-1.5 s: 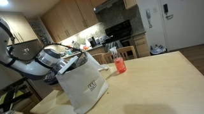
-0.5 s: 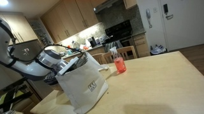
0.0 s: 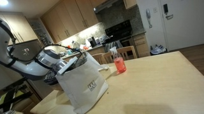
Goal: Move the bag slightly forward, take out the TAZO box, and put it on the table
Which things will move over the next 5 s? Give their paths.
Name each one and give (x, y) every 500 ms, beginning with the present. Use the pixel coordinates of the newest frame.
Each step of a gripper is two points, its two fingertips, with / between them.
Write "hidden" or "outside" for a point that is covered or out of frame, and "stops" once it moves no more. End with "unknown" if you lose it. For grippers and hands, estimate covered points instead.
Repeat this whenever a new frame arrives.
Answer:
gripper: (90, 80)/(82, 91) (88, 79)/(81, 90) (88, 78)/(80, 88) (88, 78)/(80, 88) (88, 78)/(80, 88) (87, 76)/(79, 86) (87, 75)/(79, 86) (88, 76)/(80, 86) (90, 78)/(82, 88) (91, 78)/(84, 88) (91, 81)/(87, 86)

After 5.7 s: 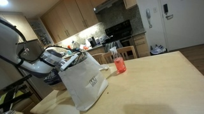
TAZO tea box: hidden hidden (85, 70) (79, 62) (72, 57) (67, 55) (67, 60) (86, 81) (97, 93) (100, 97) (101, 97)
gripper: (90, 82)/(90, 82) (87, 75)/(87, 75) (78, 64)/(78, 65) (70, 57)/(70, 57) (61, 49)/(60, 49) (49, 43)/(49, 44) (48, 50)/(47, 50) (73, 76)/(73, 76) (88, 94)/(88, 94) (94, 95)/(94, 96) (95, 91)/(91, 99)

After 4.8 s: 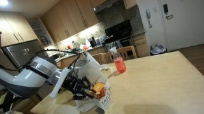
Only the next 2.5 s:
gripper: (96, 92)/(93, 97) (93, 86)/(86, 99) (80, 75)/(72, 92) (62, 57)/(55, 76) (57, 44)/(57, 61) (59, 44)/(61, 59)

